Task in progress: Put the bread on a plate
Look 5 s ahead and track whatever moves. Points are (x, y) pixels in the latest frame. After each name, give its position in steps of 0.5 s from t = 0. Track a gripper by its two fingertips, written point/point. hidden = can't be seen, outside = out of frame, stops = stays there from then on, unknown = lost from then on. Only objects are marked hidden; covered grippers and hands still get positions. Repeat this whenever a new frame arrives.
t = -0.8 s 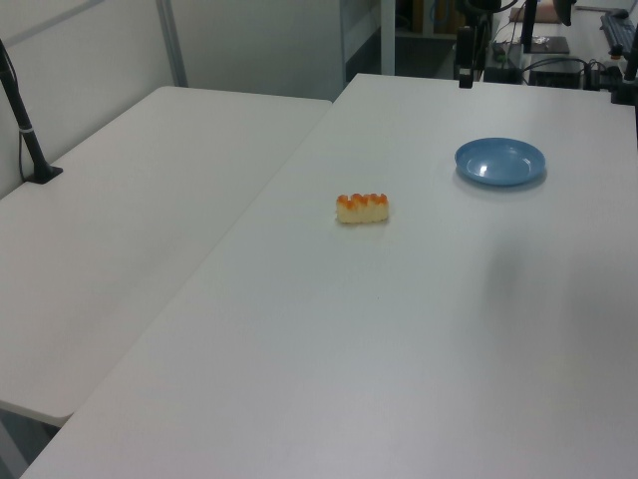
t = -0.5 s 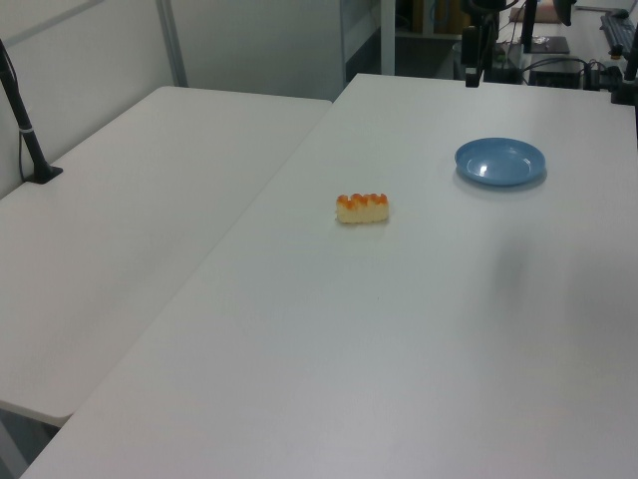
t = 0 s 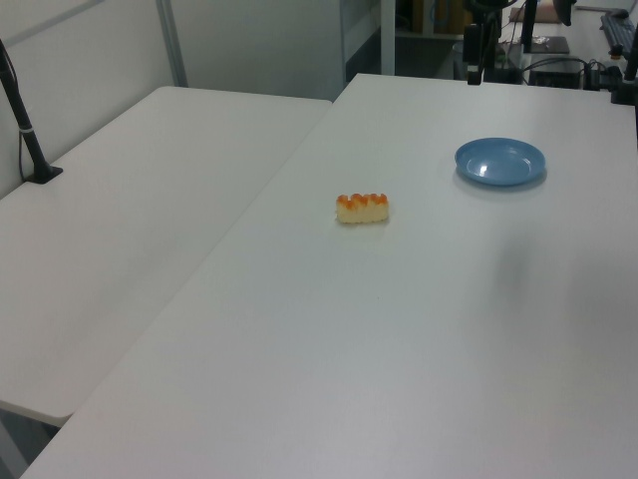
bread roll with orange top: (362, 209) (362, 209) (362, 209) (362, 209) (362, 209) (362, 209) (362, 208) (358, 208) (357, 170) (415, 132) (467, 127)
gripper: (487, 68)/(474, 84) (488, 68)/(474, 85) (474, 85)/(465, 102) (420, 114)/(415, 134) (388, 141)/(383, 165) (371, 180)/(368, 207) (369, 188)/(366, 215) (363, 204)/(362, 220) (359, 167)/(357, 178) (420, 134)/(418, 143) (479, 126)/(477, 135)

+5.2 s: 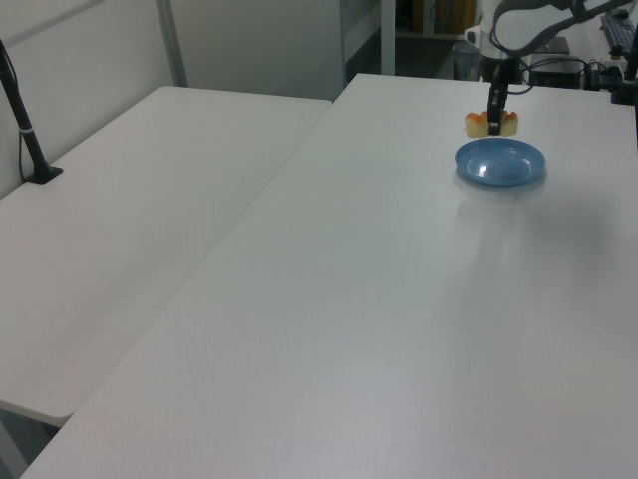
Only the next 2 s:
bread roll with orange top: (491, 124) (496, 153) (500, 163) stops
gripper: (496, 126)/(494, 134) (504, 140)/(499, 156) (505, 125)/(499, 146) (492, 69)/(479, 87) (471, 67)/(455, 86)

